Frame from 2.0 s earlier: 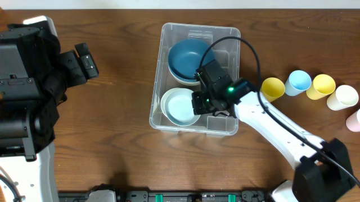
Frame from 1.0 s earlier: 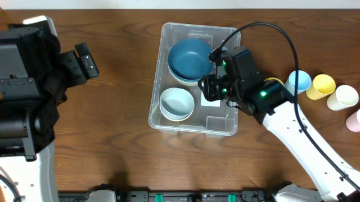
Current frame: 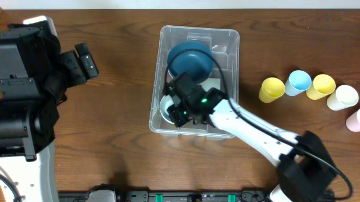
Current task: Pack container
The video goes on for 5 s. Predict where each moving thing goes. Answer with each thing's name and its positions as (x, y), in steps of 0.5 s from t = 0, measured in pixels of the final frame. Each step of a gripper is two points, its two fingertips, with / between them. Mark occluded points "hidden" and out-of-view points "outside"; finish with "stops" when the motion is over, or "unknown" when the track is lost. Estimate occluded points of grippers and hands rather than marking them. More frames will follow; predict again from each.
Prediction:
pink cup: (356, 120) (356, 120) (356, 120) (356, 120) (356, 124) (339, 102) (261, 85) (210, 93) (206, 97) stops
right gripper: (169, 113)/(173, 121) (280, 91)/(286, 100) outside outside outside (327, 89)/(331, 95) (263, 88)/(267, 92) (212, 95)/(219, 96) (204, 95)/(213, 97) (268, 76)/(279, 81) (326, 80)/(335, 90)

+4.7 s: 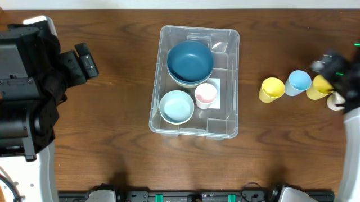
cream cup: (343, 98) (342, 98) (341, 103) (321, 76) (284, 65) (246, 80) (208, 94) stops
yellow cup: (321, 87) (321, 87) (321, 87) (321, 87) (321, 87) (321, 87) (321, 87) (321, 87) (320, 87) (340, 77) (269, 71)
right gripper: (313, 66)/(323, 73) (335, 89)/(344, 101) (343, 102)/(346, 112) (324, 82)/(327, 90) (287, 71)/(292, 76) (248, 78)/(256, 81) (210, 84)/(220, 86) (312, 63)/(323, 74) (317, 86)/(325, 99) (337, 80)/(342, 89) (275, 77)/(277, 85)

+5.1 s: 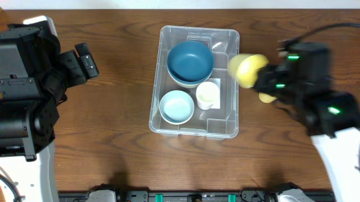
yellow cup: (249, 70) (210, 86) (208, 91) stops
light blue cup: hidden (298, 83) (298, 83) (298, 83) (300, 85) (311, 96) (317, 103) (316, 104) (315, 105) (311, 109) (309, 112)
right gripper: (256, 77)/(258, 85) (213, 85)/(218, 87) (226, 80)/(237, 83) (295, 68)/(307, 78) (302, 77)/(314, 89) (320, 83)/(328, 97) (311, 77)/(319, 88) (319, 79)/(329, 93) (329, 93)/(339, 111) (320, 95)/(328, 114) (320, 92)/(326, 111)

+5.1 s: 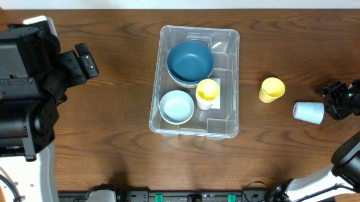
light blue cup: (309, 112) (302, 110) (299, 108) (297, 108) (298, 100) (289, 79) (244, 78) (209, 88) stops
right gripper: (321, 91)/(326, 110) (309, 93)/(317, 110) (303, 92)/(312, 109) (298, 95)/(308, 109) (294, 89)/(304, 100) (281, 70)/(289, 81) (234, 73)/(242, 80) (195, 83)/(206, 86) (258, 63)/(260, 74) (270, 75)/(278, 83) (276, 85)/(286, 90)

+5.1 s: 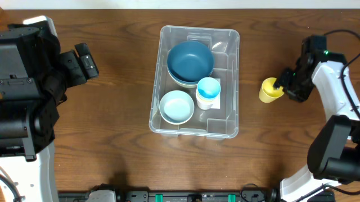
yellow cup: (272, 90) (277, 85) (231, 81) (209, 85) stops
right gripper: (275, 86)/(285, 91) (279, 86)/(286, 91) (239, 84)/(242, 90) (213, 85)/(219, 88) (211, 87)/(217, 88) (211, 80)/(220, 82) (226, 74)/(227, 88) (264, 84)/(265, 111) (300, 110)/(328, 116) (279, 120)/(304, 127) (274, 121)/(297, 129)

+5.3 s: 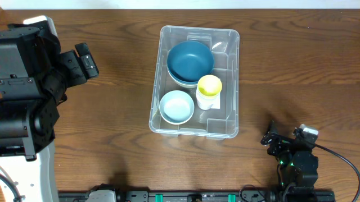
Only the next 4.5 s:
left gripper: (81, 45)/(52, 52) (81, 47)/(52, 53) (96, 79)/(64, 84) (117, 108)/(88, 111) (125, 120)/(99, 123) (128, 123)/(102, 126) stops

